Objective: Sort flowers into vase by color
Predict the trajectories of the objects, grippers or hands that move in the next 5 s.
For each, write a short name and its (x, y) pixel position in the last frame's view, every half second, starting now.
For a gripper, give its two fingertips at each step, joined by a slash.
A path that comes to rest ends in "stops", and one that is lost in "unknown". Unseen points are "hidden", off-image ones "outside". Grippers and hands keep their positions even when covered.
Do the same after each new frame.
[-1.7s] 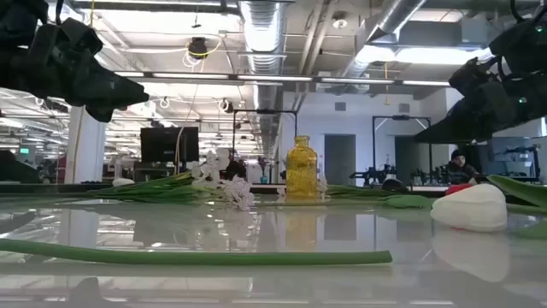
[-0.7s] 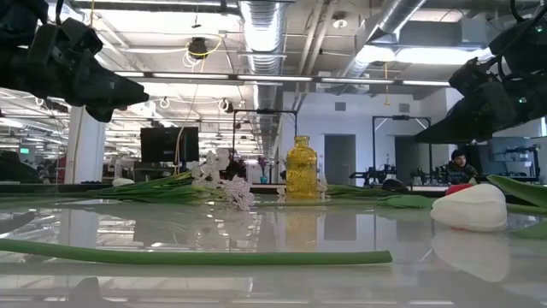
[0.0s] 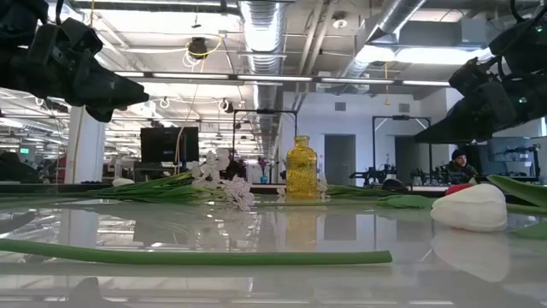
red tulip: (470, 194) (470, 194) (470, 194) (470, 194) (470, 194) (470, 194) (470, 194) (457, 185) (397, 130) (321, 54) (313, 71)
robot's left gripper: (146, 97)/(142, 91) (146, 97)/(142, 91) (147, 96)/(143, 90) (151, 88)/(149, 79) (146, 67)/(140, 57) (139, 59)/(131, 47) (142, 61)/(135, 51) (145, 65)/(138, 54) (146, 68)/(140, 59) (146, 69)/(140, 59) (147, 75)/(141, 67)
robot's right gripper: (414, 143)/(414, 143) (414, 143)/(414, 143) (414, 143)/(414, 143) (400, 89)/(400, 90) (429, 136)/(431, 137) (469, 170)/(483, 168) (487, 206)/(508, 203) (481, 206)/(482, 206) (378, 125)/(379, 126) (315, 51)/(316, 51) (312, 70)/(312, 71)

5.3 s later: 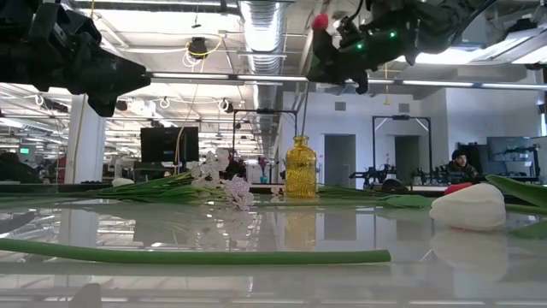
red tulip: (311, 77) (309, 96) stops
red tulip: (389, 201) (389, 201) (389, 201) (389, 201) (389, 201) (389, 201) (389, 201) (414, 191) (363, 125) (299, 122) (260, 129)
robot's left gripper: (149, 81)/(145, 73) (148, 81)/(144, 72) (148, 85)/(144, 77) (147, 83)/(142, 75) (157, 45)/(150, 33) (216, 69)/(211, 60) (250, 114)/(246, 107) (264, 101)/(262, 93) (267, 98)/(264, 81) (254, 124)/(252, 100) (240, 147)/(236, 127)
robot's right gripper: (307, 78)/(309, 80) (306, 103)/(315, 111) (356, 120)/(365, 126) (368, 112)/(374, 119) (363, 148)/(363, 146) (357, 164)/(354, 164) (354, 222)/(350, 216) (370, 202)/(370, 202) (330, 118)/(330, 118) (283, 130)/(283, 130) (237, 134)/(237, 134)

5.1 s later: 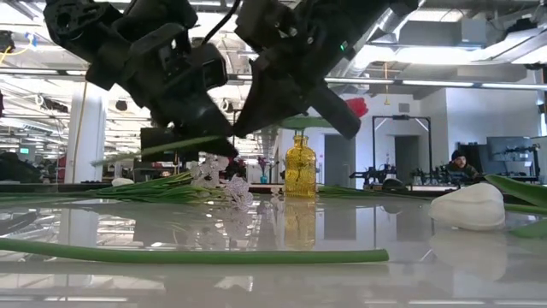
red tulip: (253, 130) (263, 133) (274, 136) (275, 119) (271, 89) (267, 60) (228, 25) (204, 9) (195, 9) (226, 12) (288, 25)
robot's left gripper: (232, 155)/(227, 137) (223, 153)/(220, 146) (222, 149)/(222, 149) (231, 150)/(231, 150) (266, 109)/(266, 109) (240, 69)/(240, 69) (219, 26)/(219, 26) (211, 13)/(211, 13) (211, 15)/(211, 15) (208, 63)/(199, 52) (211, 81)/(203, 69)
robot's right gripper: (238, 133)/(238, 132) (239, 130)/(239, 129) (239, 128)/(235, 123) (263, 122)/(252, 101) (316, 90)/(301, 95) (315, 75)/(307, 82) (234, 28)/(237, 35) outside outside (222, 13)/(222, 13) (311, 42)/(311, 42)

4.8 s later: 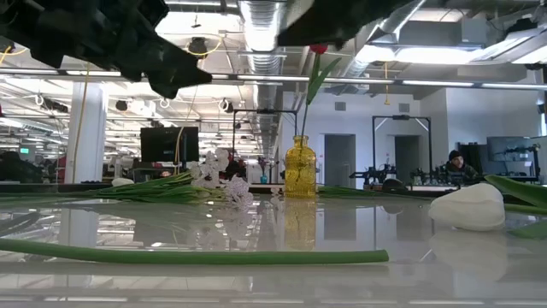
red tulip: (280, 17) (299, 36) (312, 50) (313, 56) (308, 57) (300, 59) (296, 75) (291, 96) stops
robot's left gripper: (211, 79)/(199, 66) (210, 80)/(203, 65) (208, 86)/(200, 72) (208, 86)/(200, 72) (207, 86)/(199, 73) (206, 88)/(196, 72) (206, 88)/(196, 72) (205, 90)/(195, 74) (201, 98)/(192, 83) (165, 129)/(148, 115) (174, 108)/(158, 95)
robot's right gripper: (283, 41)/(283, 41) (307, 58)/(307, 58) (312, 67)/(312, 67) (309, 73)/(309, 73) (309, 72)/(309, 72) (297, 87)/(297, 87) (302, 86)/(304, 87) (313, 80)/(320, 83) (338, 45)/(341, 57) (384, 47)/(378, 65) outside/(331, 13)

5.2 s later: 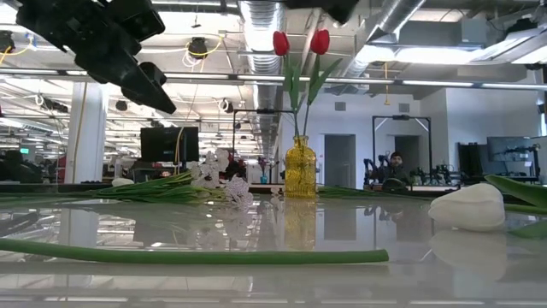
tulip with long green stem: (137, 257) (137, 257) (137, 257) (131, 245) (171, 195) (258, 64) (256, 50) (253, 35) (252, 34) (247, 38) (247, 50)
robot's left gripper: (174, 108)/(158, 95) (175, 105)/(160, 90) (175, 104)/(159, 91) (180, 103)/(165, 91) (184, 98)/(170, 86) (207, 77)/(201, 67) (253, 55)/(248, 40) (252, 19)/outside (251, 20)/(249, 12) (253, 33)/(253, 33) (254, 69)/(254, 69)
robot's right gripper: outside/(278, 13) (29, 103)/(90, 135) outside/(30, 229) (68, 304)/(75, 300) (237, 190)/(237, 190) (283, 40)/(283, 41) outside outside outside outside/(238, 15) (305, 44)/(307, 65)

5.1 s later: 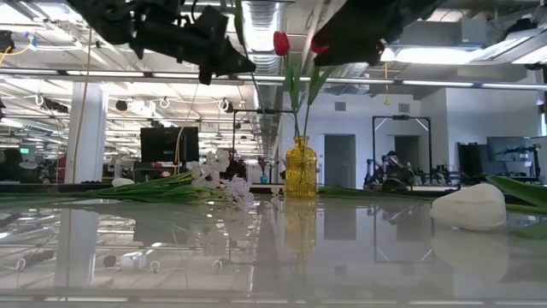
tulip with long green stem: (247, 53) (279, 65) (286, 75) (285, 72) (287, 76) (289, 96) (292, 108) (297, 111) stops
robot's left gripper: (254, 70)/(254, 70) (287, 82)/(287, 82) (294, 83)/(294, 83) (290, 77)/(290, 77) (291, 85)/(291, 85) (292, 96)/(293, 95) (285, 107)/(288, 99) (244, 98)/(249, 92) (189, 90)/(191, 85) (174, 104)/(174, 97) (121, 95)/(123, 90)
robot's right gripper: (315, 45)/(317, 63) (329, 27)/(328, 48) (345, 32)/(339, 52) (341, 41)/(337, 58) (339, 43)/(336, 60) (340, 42)/(336, 59) (340, 42)/(336, 59) (337, 49)/(336, 64) (336, 52)/(336, 68) (307, 74)/(310, 85) (293, 97)/(296, 106)

